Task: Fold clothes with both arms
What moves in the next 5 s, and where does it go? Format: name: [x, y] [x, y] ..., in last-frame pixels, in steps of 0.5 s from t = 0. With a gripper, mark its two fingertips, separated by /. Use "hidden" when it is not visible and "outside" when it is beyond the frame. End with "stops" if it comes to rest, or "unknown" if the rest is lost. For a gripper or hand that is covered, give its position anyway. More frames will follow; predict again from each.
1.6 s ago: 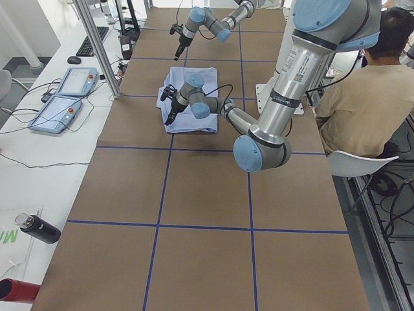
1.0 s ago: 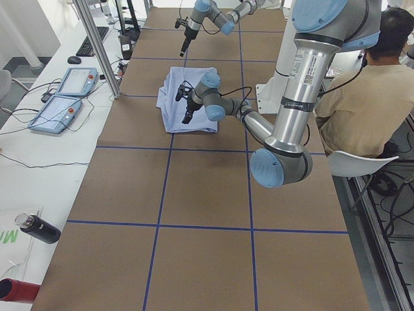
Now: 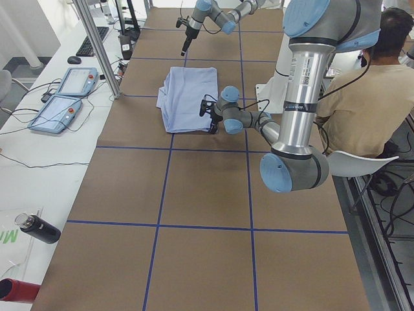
light blue shirt: [190, 100] [190, 101] [190, 101] [185, 104] [177, 110] [173, 112] stops
robot's left gripper: [209, 132]/[211, 119] [213, 130]/[214, 122] [214, 128]/[214, 128] [194, 139]/[194, 139] [151, 142]/[151, 142] [131, 133]/[131, 132] [128, 130]/[136, 121] [140, 128]/[149, 115] [145, 129]/[153, 116] stops
robot's right gripper: [182, 56]/[185, 50] [183, 56]/[185, 50] [183, 57]/[186, 51] [185, 59]/[187, 53] [186, 61]/[189, 55] [187, 62]/[189, 56] [187, 69]/[191, 63] [184, 81]/[191, 76] [190, 88]/[197, 83] [196, 91]/[201, 87] [197, 92]/[202, 88]

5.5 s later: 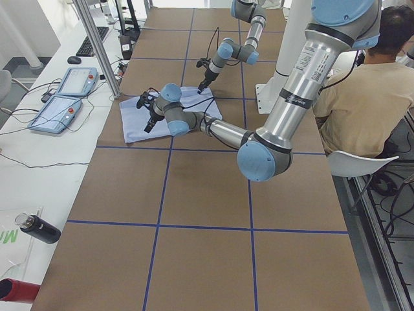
light blue shirt: [170, 113] [170, 113] [173, 112] [176, 111] [182, 109] [195, 106] [195, 105] [195, 105] [195, 105] [195, 105] [198, 103]
robot's left gripper: [147, 130]/[155, 118] [147, 131]/[155, 118] [147, 131]/[155, 118] [147, 131]/[155, 118] [149, 129]/[157, 117] [167, 119]/[173, 105] [211, 116]/[212, 101] [234, 120]/[230, 106] [237, 122]/[233, 110] [239, 121]/[236, 110] [238, 117]/[237, 113]
robot's right gripper: [199, 93]/[204, 90] [201, 95]/[205, 91] [202, 94]/[205, 92] [203, 93]/[204, 93] [213, 85]/[213, 85] [227, 84]/[227, 84] stops

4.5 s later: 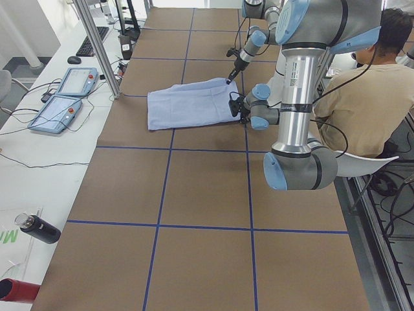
light blue shirt: [195, 105] [198, 103] [201, 101] [204, 100] [204, 101] [203, 102] [200, 103] [196, 103] [194, 102] stops
robot's left gripper: [239, 121]/[236, 110] [238, 117]/[237, 113] [239, 104]/[239, 104] [244, 83]/[244, 83] [237, 87]/[237, 86] [208, 99]/[208, 99] [197, 95]/[197, 95] [196, 95]/[196, 95] [191, 105]/[191, 105] [185, 112]/[185, 112] [176, 115]/[176, 110]
robot's right gripper: [228, 84]/[228, 84] [227, 84]/[228, 83] [229, 78]/[229, 78] [239, 68]/[240, 68] [231, 67]/[231, 67] [213, 68]/[213, 67] [207, 65]/[208, 65] [198, 68]/[198, 67] [185, 78]/[185, 77] [180, 85]/[180, 85] [174, 84]/[177, 80]

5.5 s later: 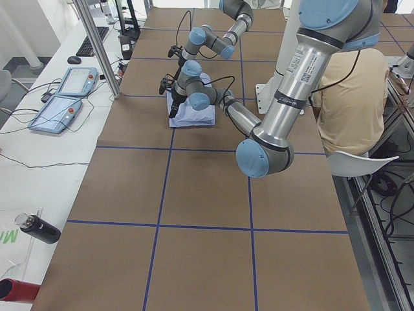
robot's left gripper: [171, 117]/[174, 105] [171, 129]/[178, 117] [171, 163]/[182, 149] [180, 201]/[190, 183] [188, 222]/[196, 200] [201, 229]/[205, 206] stops
robot's right gripper: [175, 84]/[180, 77] [180, 73]/[183, 64] [190, 39]/[189, 31] [203, 13]/[200, 6] [214, 7]/[212, 1] [219, 6]/outside [227, 0]/outside outside [223, 2]/outside stops

